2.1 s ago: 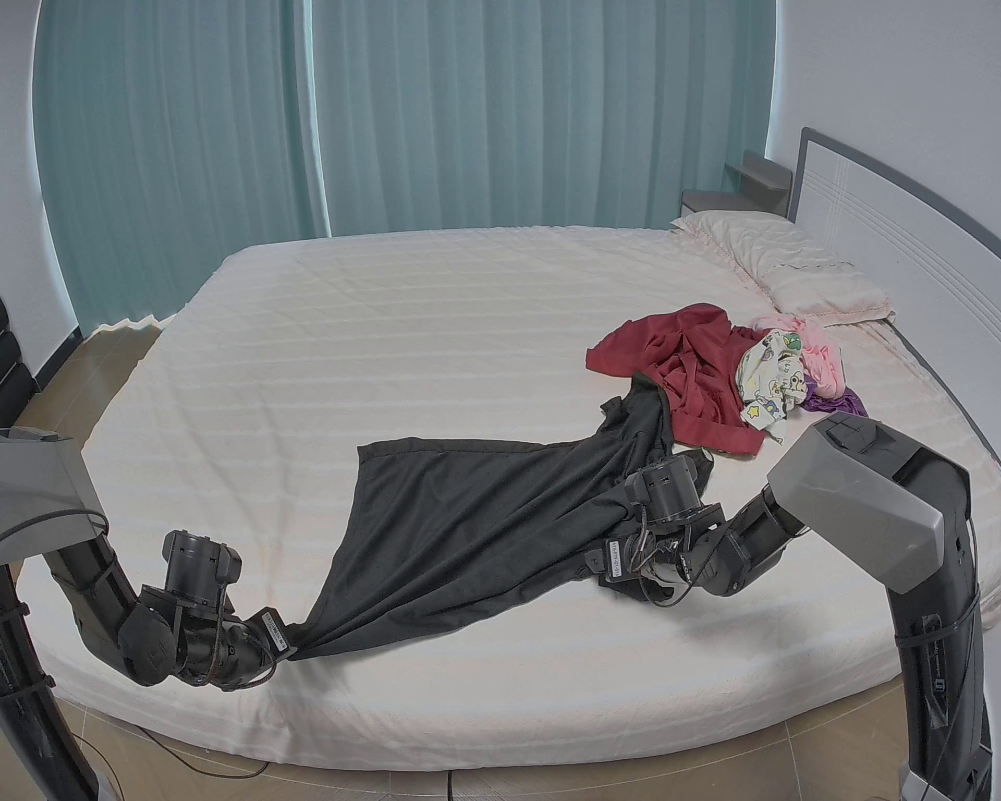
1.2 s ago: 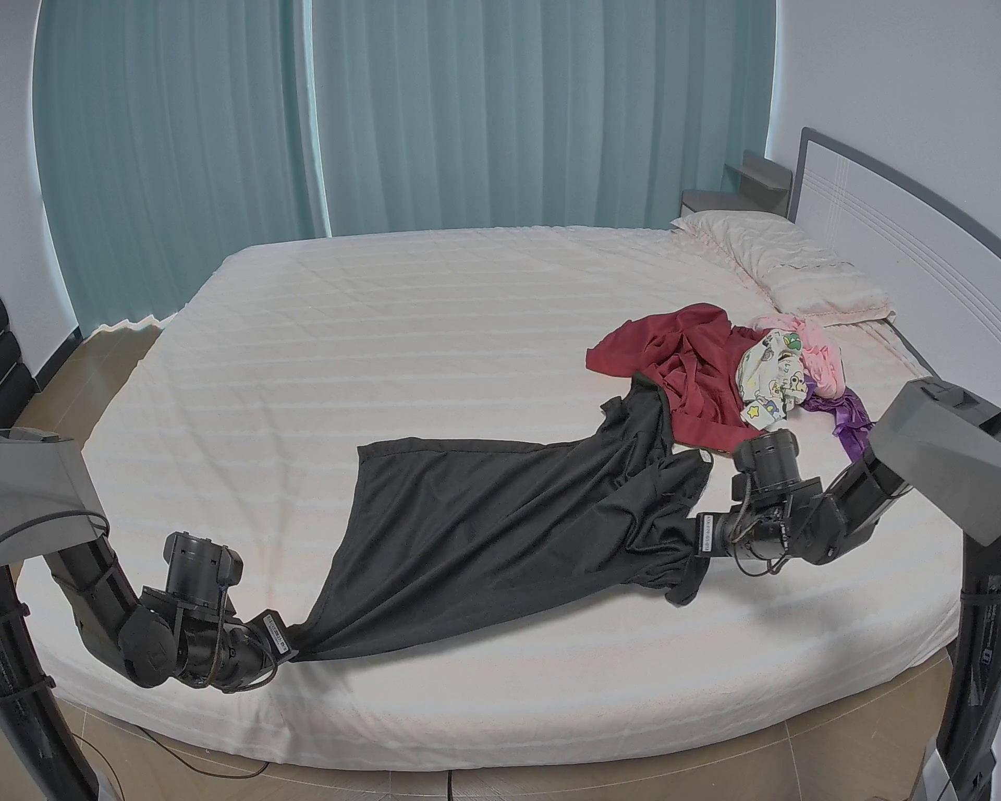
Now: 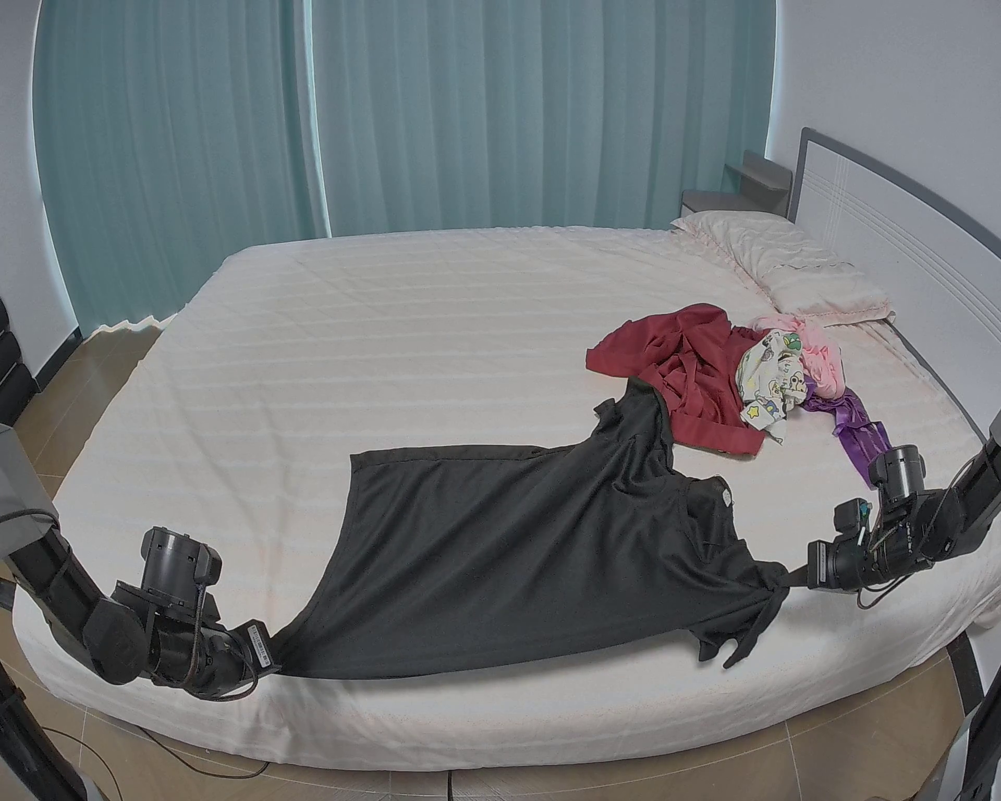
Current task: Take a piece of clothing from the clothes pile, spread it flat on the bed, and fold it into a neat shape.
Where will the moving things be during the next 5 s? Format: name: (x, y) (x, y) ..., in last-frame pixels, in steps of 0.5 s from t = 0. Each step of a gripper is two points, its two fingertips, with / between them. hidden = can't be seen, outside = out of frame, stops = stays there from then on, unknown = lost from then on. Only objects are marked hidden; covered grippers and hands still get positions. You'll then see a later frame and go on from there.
black T-shirt: (527, 551) (561, 571) (560, 571) (559, 571) (558, 571) (559, 576) (561, 602) (563, 628) (563, 649) stops
robot's left gripper: (269, 667)/(273, 665) (273, 720)/(288, 717) (262, 719)/(328, 702) (323, 677)/(387, 642) (355, 642)/(422, 610) (346, 639)/(406, 598) (345, 641)/(403, 598) (345, 641)/(402, 597) (327, 599)/(378, 550) (323, 567)/(379, 537) (321, 579)/(379, 559)
robot's right gripper: (784, 580)/(786, 580) (800, 620)/(805, 620) (782, 610)/(825, 614) (775, 592)/(816, 614) (764, 617)/(805, 637) (760, 625)/(802, 643) (757, 628)/(800, 646) (754, 632)/(797, 648) stops

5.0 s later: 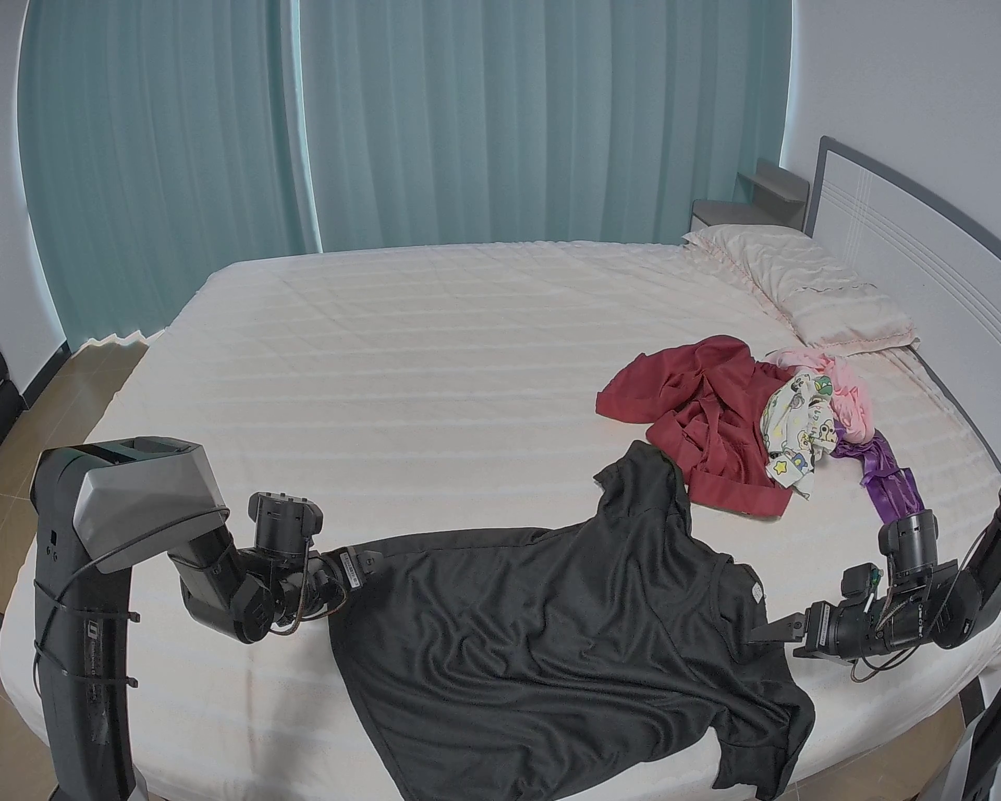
black T-shirt: (563, 649) (560, 645) (550, 628) (544, 619) (540, 612) (536, 605) (534, 580) (533, 549) stops
robot's left gripper: (321, 579)/(379, 559) (332, 547)/(335, 546) (320, 493)/(323, 492) (306, 471)/(309, 470) (287, 500)/(339, 474) (285, 560)/(338, 524) (310, 643)/(365, 606) (334, 661)/(393, 629) (360, 654)/(370, 649) (338, 673)/(342, 672) (333, 656)/(365, 641)
robot's right gripper: (752, 635)/(795, 650) (752, 636)/(795, 651) (751, 637)/(795, 652) (750, 635)/(794, 651) (746, 641)/(790, 655) (742, 646)/(787, 659) (741, 649)/(785, 661) (737, 650)/(781, 660) (737, 650)/(782, 660) (736, 656)/(780, 666) (732, 663)/(777, 672)

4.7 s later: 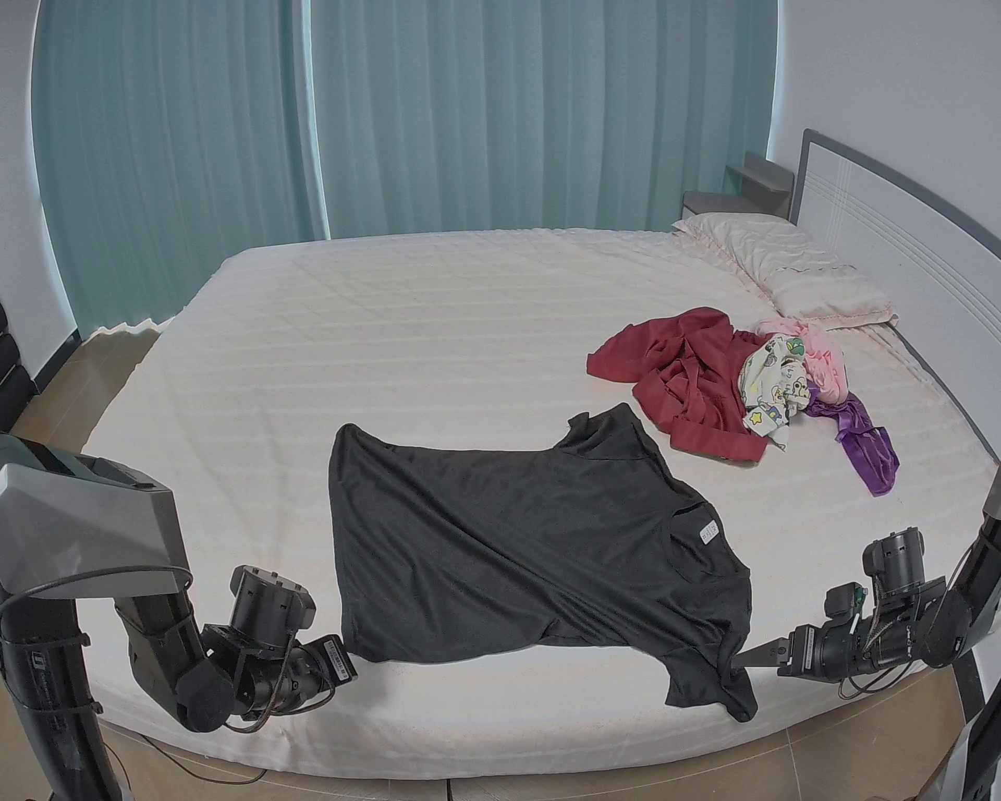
robot's left gripper: (337, 666)/(341, 664) (328, 657)/(386, 626) (358, 651)/(370, 646) (342, 667)/(345, 666) (340, 644)/(356, 636) (335, 646)/(392, 617) (354, 650)/(358, 649) (342, 651)/(345, 649) (316, 655)/(320, 654) stops
robot's right gripper: (734, 660)/(779, 670) (731, 663)/(776, 672) (730, 664)/(775, 673) (728, 653)/(776, 661) (717, 661)/(766, 669) (716, 662)/(765, 670) (717, 635)/(765, 648) (705, 619)/(744, 632) (754, 583)/(757, 585) (734, 559)/(746, 564) (750, 557)/(791, 578)

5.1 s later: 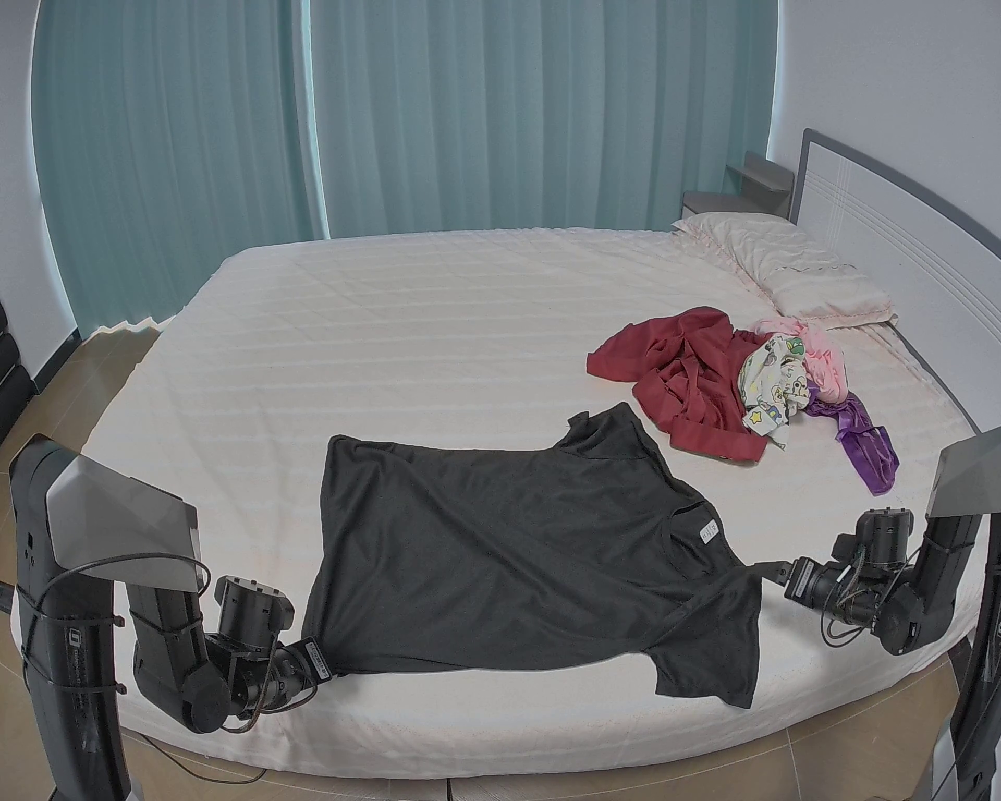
black T-shirt: (529, 557) (529, 557) (529, 557) (530, 559) (529, 569) (528, 583) (527, 595) (525, 598) (524, 598) (525, 624) (529, 647)
robot's left gripper: (316, 663)/(319, 662) (317, 665)/(320, 663) (317, 666)/(320, 664) (317, 661)/(321, 660) (305, 674)/(308, 673) (283, 702)/(287, 702) (268, 716)/(274, 717) (236, 704)/(305, 708) (232, 638)/(293, 624) (235, 613)/(290, 588) (237, 615)/(292, 591)
robot's right gripper: (755, 566)/(796, 588) (730, 652)/(776, 665) (711, 677)/(762, 686) (739, 694)/(742, 694) (760, 724)/(763, 724) (762, 755)/(765, 754) (762, 753)/(765, 752) (734, 736)/(795, 725) (742, 692)/(800, 690) (743, 688)/(800, 686) (742, 676)/(797, 678)

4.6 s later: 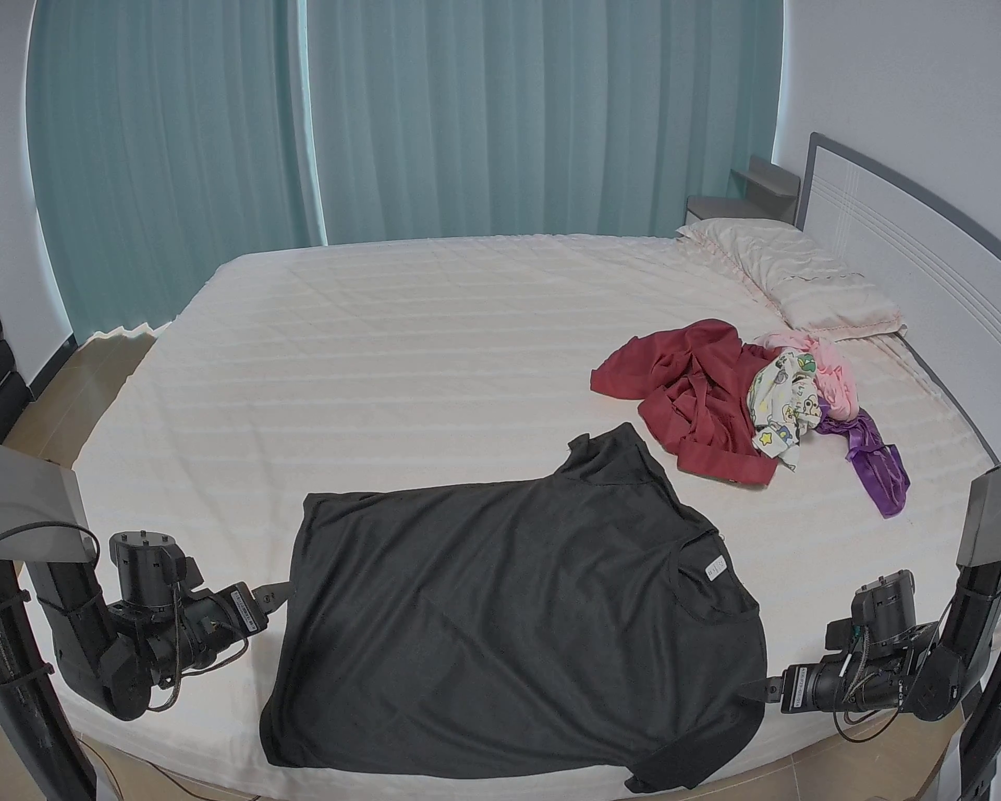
black T-shirt: (526, 630) (530, 651) (534, 671) (541, 684) (543, 684) (543, 684) (543, 683) (542, 682) (541, 678) (542, 665) (543, 655)
robot's left gripper: (235, 612)/(290, 588) (239, 617)/(293, 593) (251, 623)/(303, 594) (257, 628)/(308, 598) (274, 590)/(317, 548) (300, 534)/(342, 494) (308, 542)/(345, 517) (318, 529)/(322, 527) (315, 525)/(318, 523) (311, 513)/(314, 511) (306, 495)/(309, 493)
robot's right gripper: (743, 688)/(800, 686) (740, 666)/(795, 670) (719, 618)/(772, 627) (692, 555)/(744, 570) (688, 502)/(735, 526) (675, 496)/(717, 528) (672, 504)/(713, 535) (668, 490)/(711, 518) (649, 477)/(690, 496) (679, 459)/(682, 460) (690, 426)/(693, 427)

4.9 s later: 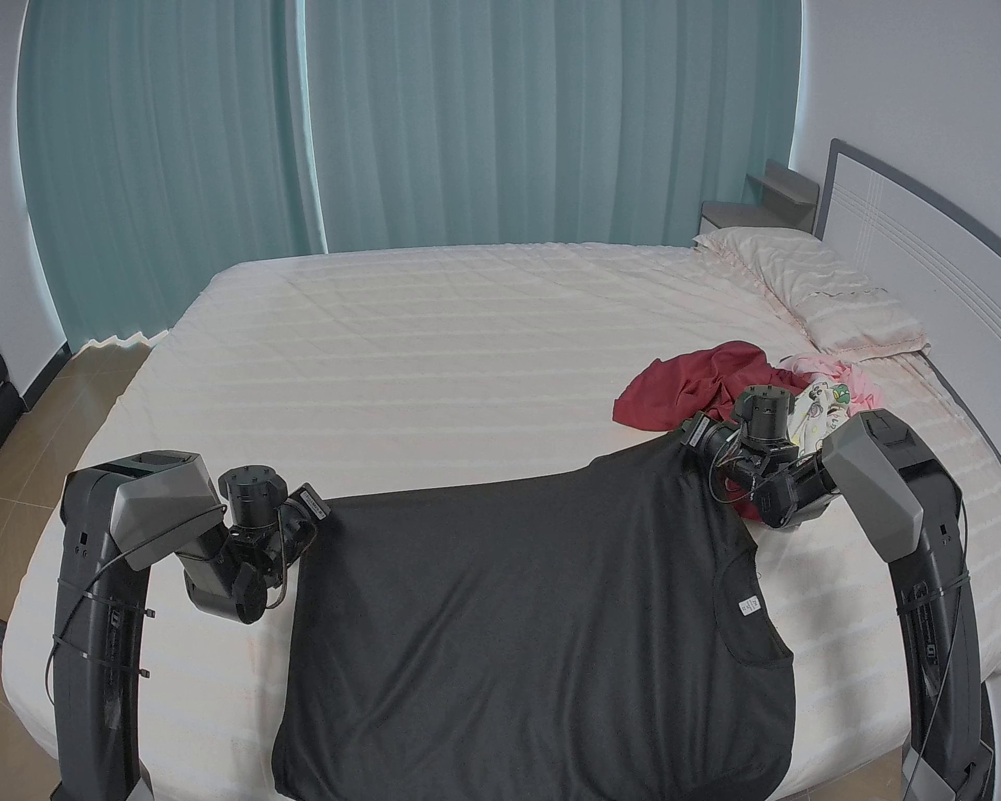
black T-shirt: (543, 654) (543, 658) (543, 662) (542, 646) (541, 602) (541, 565) (541, 555) stops
robot's left gripper: (304, 496)/(307, 494) (306, 505)/(318, 496) (289, 522)/(332, 489) (275, 525)/(318, 486) (290, 606)/(337, 564) (291, 662)/(346, 629) (299, 673)/(357, 645) (313, 657)/(319, 654) (308, 662)/(311, 660) stops
robot's right gripper: (692, 425)/(694, 426) (683, 448)/(689, 452) (677, 441)/(719, 467) (707, 486)/(751, 513) (742, 536)/(782, 574) (737, 562)/(770, 608) (730, 560)/(762, 605) (725, 575)/(758, 618) (742, 595)/(787, 617) (724, 596)/(769, 616) (745, 571)/(747, 572)

